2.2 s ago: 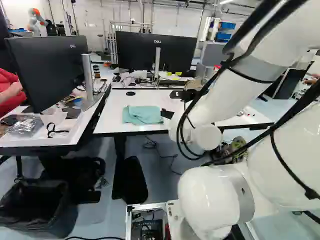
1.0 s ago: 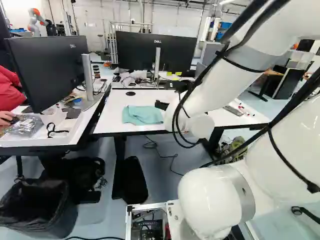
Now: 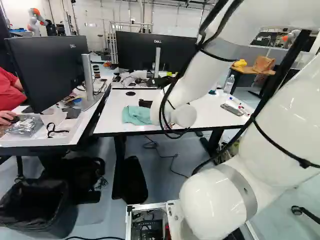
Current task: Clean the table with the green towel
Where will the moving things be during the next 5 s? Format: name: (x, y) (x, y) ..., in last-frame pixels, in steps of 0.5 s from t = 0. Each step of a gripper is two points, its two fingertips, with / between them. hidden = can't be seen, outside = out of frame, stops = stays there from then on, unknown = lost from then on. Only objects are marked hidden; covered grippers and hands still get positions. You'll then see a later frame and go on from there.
green towel: (143, 115) (143, 115) (143, 115) (143, 115) (142, 114) (143, 113) (146, 112) (154, 107) (161, 101) (167, 95) (170, 93)
robot's right gripper: (142, 101)/(162, 98) (138, 105)/(158, 102) (137, 111)/(156, 107) (136, 117)/(156, 113) (140, 116)/(152, 114) (145, 115)/(147, 115) (149, 109)/(151, 109) (156, 101)/(158, 101) (162, 94)/(164, 94) (168, 88)/(170, 88) (172, 86)/(174, 86)

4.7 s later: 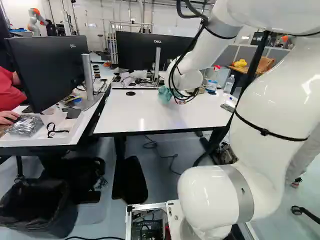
green towel: (170, 94) (170, 93) (171, 94) (170, 98) (170, 99) (170, 100) (170, 100) (171, 100) (173, 99) (174, 97) (176, 96)
robot's right gripper: (171, 88)/(172, 88) (172, 85)/(174, 85) (172, 87)/(173, 87) (171, 92)/(173, 92) (170, 96)/(172, 96) (170, 99)/(172, 99) (170, 100)/(172, 100) (171, 101)/(173, 101) (177, 100)/(179, 101) (181, 99)/(183, 99) (180, 96)/(181, 96)

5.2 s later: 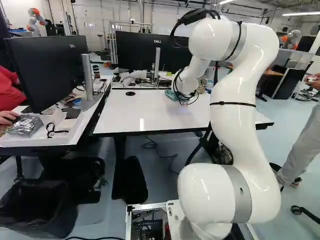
green towel: (177, 95) (173, 96) (170, 97) (167, 98) (166, 101) (169, 100) (172, 98) (175, 96) (173, 94) (169, 94) (164, 95)
robot's right gripper: (178, 95)/(180, 95) (173, 95)/(175, 95) (170, 97)/(171, 97) (166, 99)/(168, 99) (166, 102)/(168, 102) (172, 101)/(173, 101) (177, 99)/(178, 99) (179, 97)/(180, 97) (175, 95)/(177, 95) (169, 95)/(171, 95) (165, 96)/(166, 96)

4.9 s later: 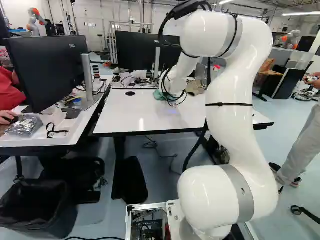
green towel: (165, 94) (163, 97) (164, 99) (168, 99) (173, 98) (180, 99) (187, 101) (193, 101) (192, 100) (187, 94) (180, 89)
robot's right gripper: (166, 96)/(167, 96) (163, 98)/(165, 98) (166, 101)/(168, 101) (168, 99)/(170, 99) (175, 94)/(176, 94) (182, 94)/(184, 94) (189, 96)/(191, 96) (196, 97)/(197, 98) (193, 95)/(195, 95) (187, 88)/(189, 88) (180, 84)/(182, 84)

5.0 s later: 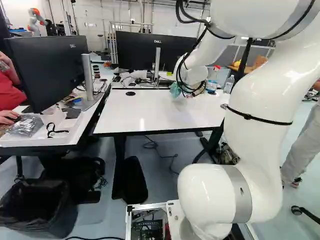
green towel: (180, 89) (173, 88) (169, 89) (167, 92) (167, 95) (166, 96) (166, 96) (166, 96) (169, 97) (171, 94) (168, 94)
robot's right gripper: (180, 84)/(182, 84) (173, 83)/(175, 83) (168, 83)/(170, 83) (167, 88)/(169, 88) (167, 92)/(169, 92) (166, 95)/(168, 96) (166, 96)/(168, 96) (167, 97)/(168, 97) (171, 97)/(173, 97) (173, 95)/(174, 95) (168, 94)/(170, 94)

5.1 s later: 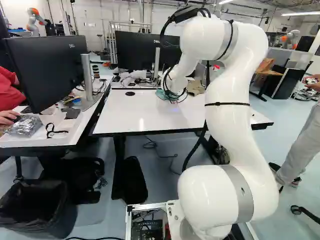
green towel: (167, 94) (166, 96) (168, 98) (172, 98) (177, 97) (177, 95) (174, 94) (172, 94) (172, 96) (173, 97) (178, 97)
robot's right gripper: (167, 94)/(169, 94) (166, 97)/(168, 97) (170, 99)/(171, 99) (176, 99)/(177, 99) (180, 97)/(182, 98) (180, 95)/(182, 95) (175, 93)/(177, 93) (172, 95)/(174, 95) (173, 97)/(174, 98) (174, 98)/(176, 98) (177, 94)/(179, 94)

